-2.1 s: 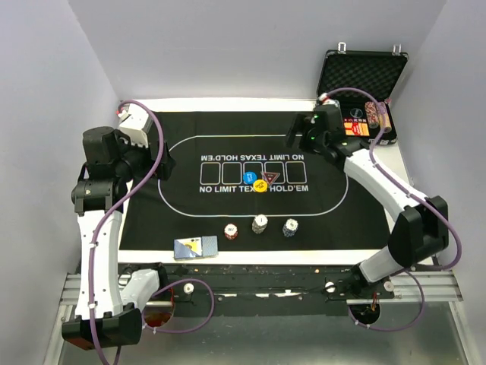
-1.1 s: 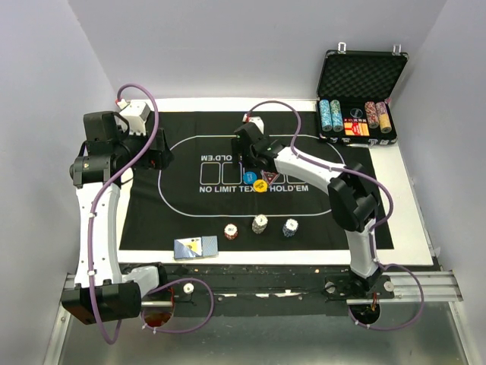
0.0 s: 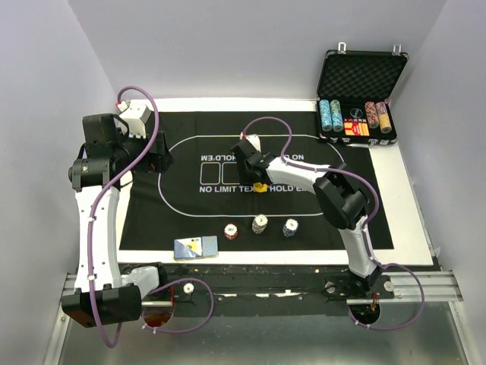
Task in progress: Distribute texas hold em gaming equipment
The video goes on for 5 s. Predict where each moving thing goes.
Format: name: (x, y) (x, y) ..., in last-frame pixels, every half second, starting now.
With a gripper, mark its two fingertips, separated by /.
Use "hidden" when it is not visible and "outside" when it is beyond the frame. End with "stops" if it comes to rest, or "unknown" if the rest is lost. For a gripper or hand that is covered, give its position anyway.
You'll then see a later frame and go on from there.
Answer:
left gripper: (163, 172)/(173, 160) (161, 174)/(172, 162) (154, 171)/(164, 159) stops
right gripper: (244, 183)/(254, 178) (220, 187)/(230, 183) (182, 194)/(192, 189) (176, 195)/(190, 196) (225, 187)/(241, 190) (250, 190)/(267, 193) (251, 191)/(265, 190) (246, 188)/(258, 185) (232, 182)/(244, 179) (241, 147)/(253, 145) (245, 138)/(257, 136)

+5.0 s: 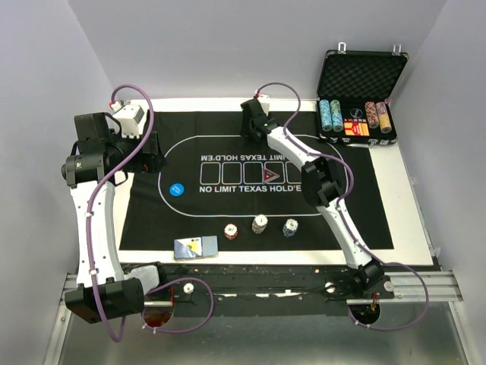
red and black triangular marker: (270, 176) (270, 176) (270, 176) (270, 176) (290, 191) (319, 213) (323, 219) hidden hidden hidden hidden
left gripper: (156, 173)/(166, 161) (156, 174)/(166, 162) (156, 176)/(167, 163) (156, 177)/(167, 165) (156, 179)/(167, 166) (156, 181)/(167, 168) (156, 182)/(167, 169) (157, 183)/(168, 170) stops
right gripper: (245, 138)/(257, 136) (256, 147)/(270, 148) (256, 169)/(274, 168) (261, 178)/(277, 177) (283, 191)/(297, 191) (306, 203)/(320, 204) (290, 191)/(306, 196) (227, 227)/(241, 223) (224, 236)/(238, 230) stops

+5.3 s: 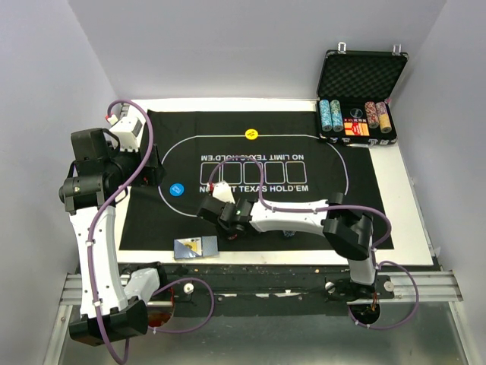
left gripper: (156, 186)/(166, 173) (151, 181)/(162, 168) (146, 178)/(157, 166) (144, 178)/(154, 165) (144, 179)/(155, 167) (144, 181)/(155, 168) stops
right gripper: (224, 233)/(236, 229) (197, 219)/(208, 214) (187, 208)/(198, 202) (186, 204)/(200, 199) (200, 217)/(216, 214) (219, 234)/(236, 230) (223, 236)/(237, 232) (223, 236)/(237, 232) (232, 212)/(246, 208) (243, 181)/(256, 179) (253, 155)/(266, 154)

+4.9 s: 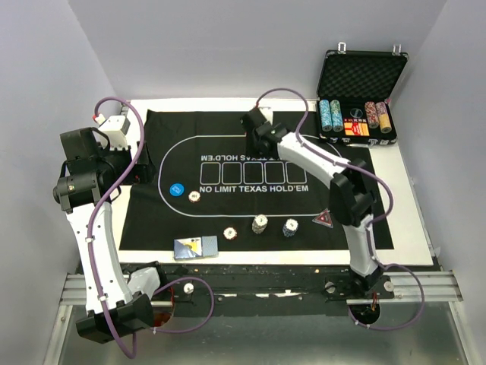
small red poker chip stack: (230, 233) (230, 233) (230, 233) (230, 233) (230, 233) hidden hidden hidden hidden (303, 186) (323, 195)
right gripper: (252, 156)/(265, 155) (254, 150)/(269, 150) (256, 144)/(272, 144) (219, 197)/(236, 196) (216, 230)/(234, 226) (219, 238)/(236, 234) (222, 239)/(237, 235) (224, 239)/(237, 234) (225, 230)/(238, 226) (268, 201)/(281, 200) (316, 193)/(330, 195)

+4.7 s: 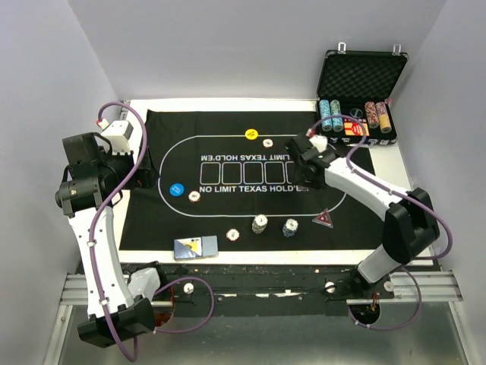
small red poker chip stack: (303, 186) (336, 201) (335, 205) (335, 205) hidden hidden hidden hidden hidden hidden (335, 205)
right gripper: (297, 185)/(310, 186) (330, 198)/(343, 202) (317, 194)/(343, 203) (292, 184)/(312, 190) (270, 205)/(291, 206) (249, 226)/(269, 222) (252, 226)/(266, 222) (251, 222)/(264, 218) (239, 211)/(252, 208) (211, 214)/(223, 210) (187, 218)/(198, 213)

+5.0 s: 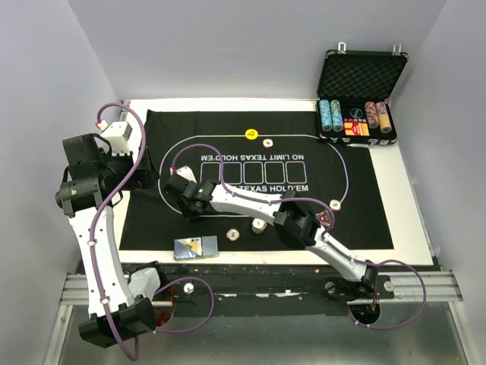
small gray-white poker chip stack: (260, 224) (260, 224) (260, 224) hidden hidden (260, 224) (260, 224) (260, 224) (260, 224) hidden (273, 166)
right gripper: (187, 218)/(198, 213) (181, 217)/(197, 214) (194, 211)/(211, 206) (232, 231)/(251, 226) (243, 232)/(263, 226) (246, 228)/(266, 224) (249, 227)/(266, 224) (251, 227)/(266, 224) (252, 226)/(266, 223) (251, 219)/(264, 216) (264, 171)/(277, 170)

